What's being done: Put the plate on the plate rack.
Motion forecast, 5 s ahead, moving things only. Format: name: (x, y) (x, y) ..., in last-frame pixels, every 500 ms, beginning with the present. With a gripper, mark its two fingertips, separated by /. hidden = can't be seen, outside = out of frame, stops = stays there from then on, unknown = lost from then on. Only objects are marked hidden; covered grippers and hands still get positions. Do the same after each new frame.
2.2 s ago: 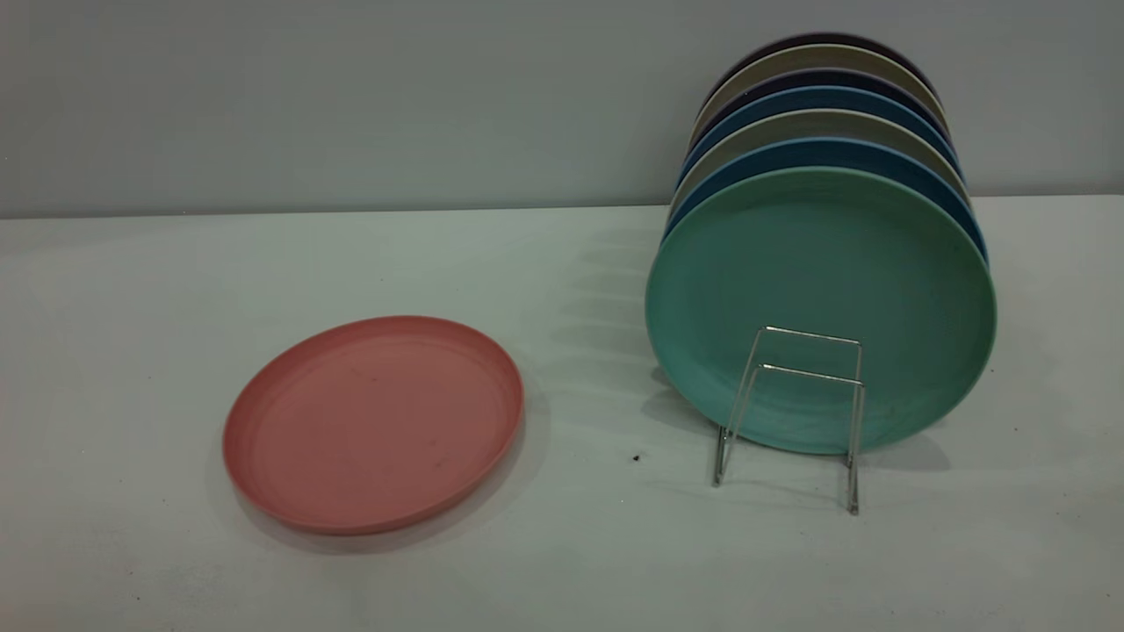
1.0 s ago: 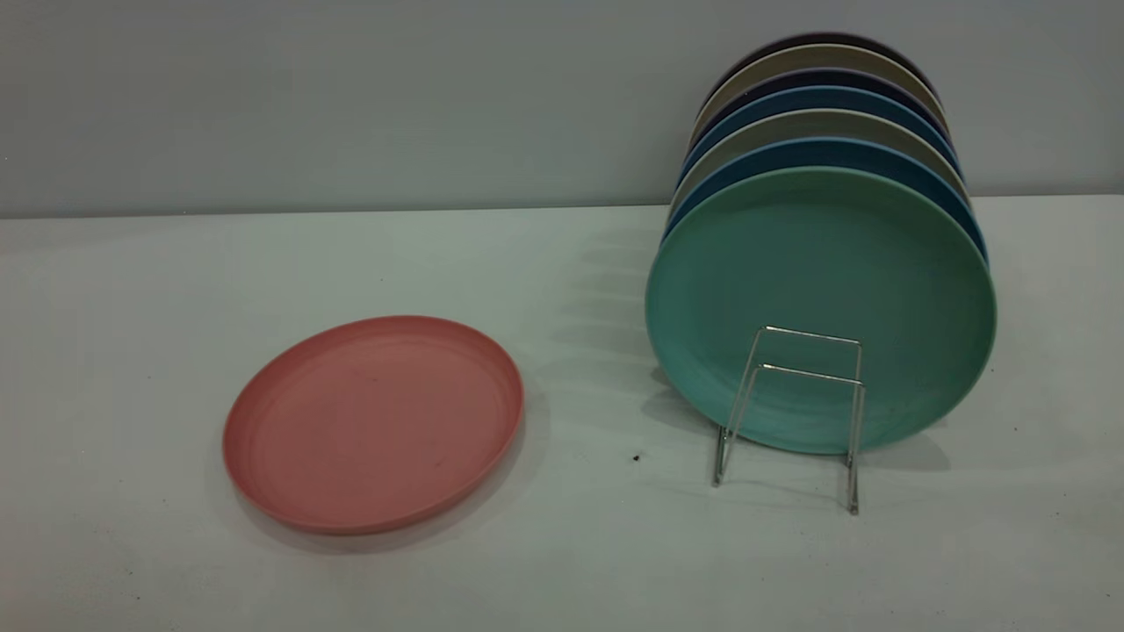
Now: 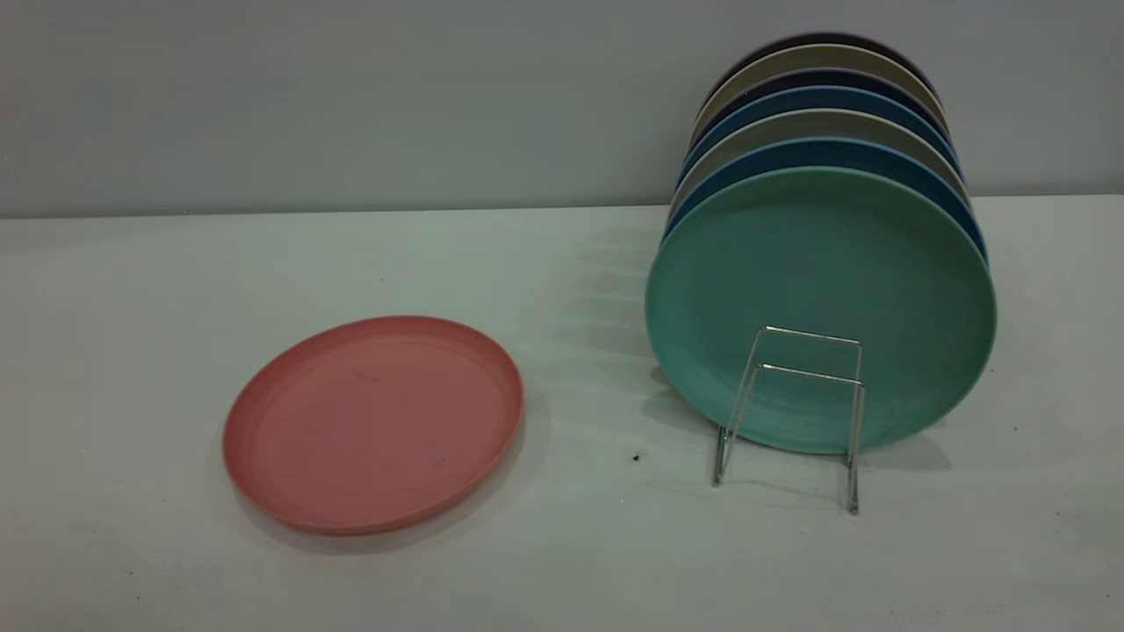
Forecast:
pink plate: (374, 423) (374, 423) (374, 423) (374, 423) (374, 423) (374, 423) (374, 423) (375, 423) (374, 423) (352, 415) (337, 400)
robot's left gripper: outside outside outside outside (35, 325)/(105, 319) (160, 396)/(217, 392) (203, 428)/(255, 424) (248, 423)/(288, 417) (264, 417)/(273, 416) (240, 367)/(243, 368) (254, 289)/(255, 290)
robot's right gripper: outside outside outside outside outside (1075, 218)/(1113, 213) (1013, 183)/(1047, 181) (1012, 183)/(1046, 180) (1012, 183)/(1046, 180) (1014, 195)/(1047, 189) (936, 179)/(958, 175)

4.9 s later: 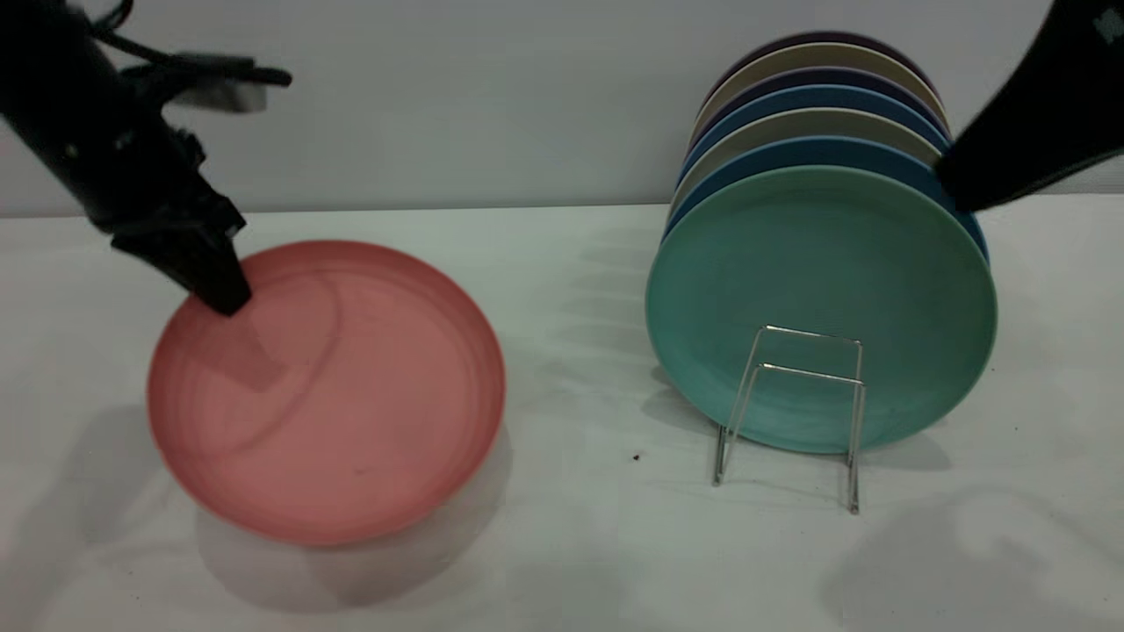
pink plate: (327, 391) (371, 428) (401, 424) (419, 409) (425, 397) (453, 407) (493, 429) (533, 452) (627, 414) (748, 342) (815, 281)
robot's left gripper: (235, 301)/(237, 302) (322, 285)/(323, 286) (357, 259)/(357, 260) (381, 227)/(381, 228) (378, 217)/(378, 218) (399, 215)/(400, 216) (386, 234)/(387, 236) (277, 253)/(287, 288) (182, 213)/(232, 262) (109, 197)/(169, 215) (91, 190)/(153, 206)
robot's right gripper: (958, 188)/(983, 184) (890, 124)/(908, 123) (699, 188)/(718, 178) (572, 249)/(609, 227) (562, 268)/(601, 245) (516, 315)/(551, 293) (536, 326)/(544, 320) (583, 355)/(589, 348) (641, 298)/(647, 290) (768, 228)/(772, 218) (807, 167)/(809, 153)

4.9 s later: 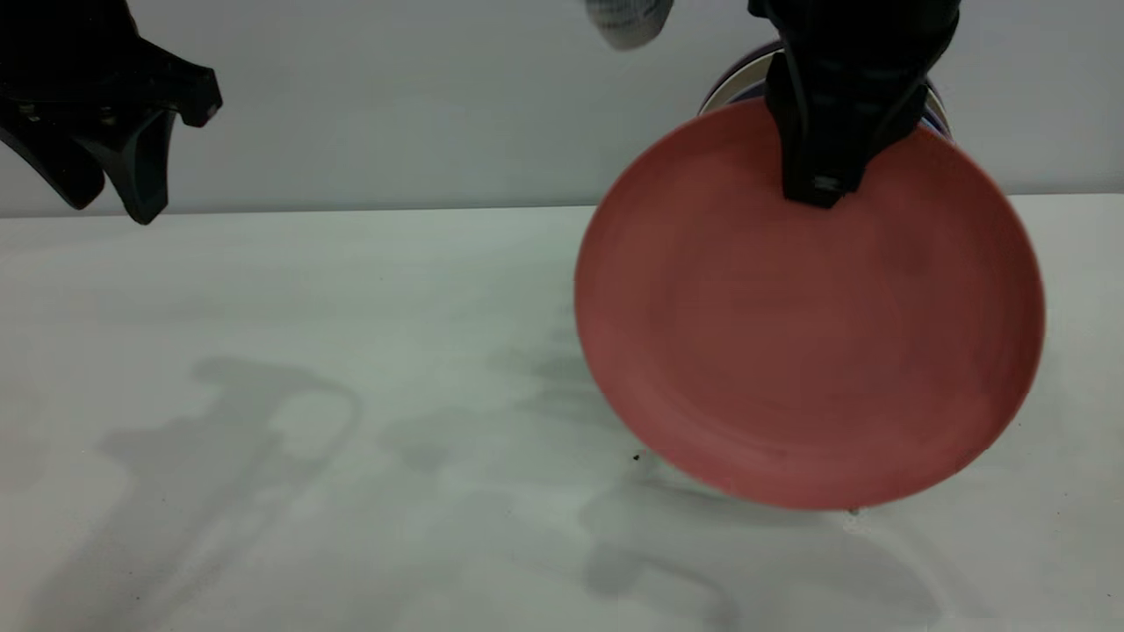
pink plate: (810, 302) (833, 214) (833, 178) (828, 169) (822, 213) (816, 258) (811, 296) (819, 342) stops
robot's left gripper: (91, 190)/(153, 206) (90, 190)/(152, 206) (89, 192)/(150, 208) (86, 194)/(148, 210) (84, 195)/(146, 211) (84, 195)/(146, 211) (83, 195)/(146, 212) (83, 195)/(146, 212) (79, 198)/(140, 216) (1, 101)/(68, 123) outside
robot's right gripper: (810, 187)/(813, 174) (827, 100)/(829, 85) (828, 57)/(830, 40) (815, 67)/(816, 51) (832, 104)/(833, 89) (811, 156)/(812, 142) (796, 201)/(798, 187) (809, 231)/(816, 182) (828, 208)/(842, 149) (913, 58)/outside outside

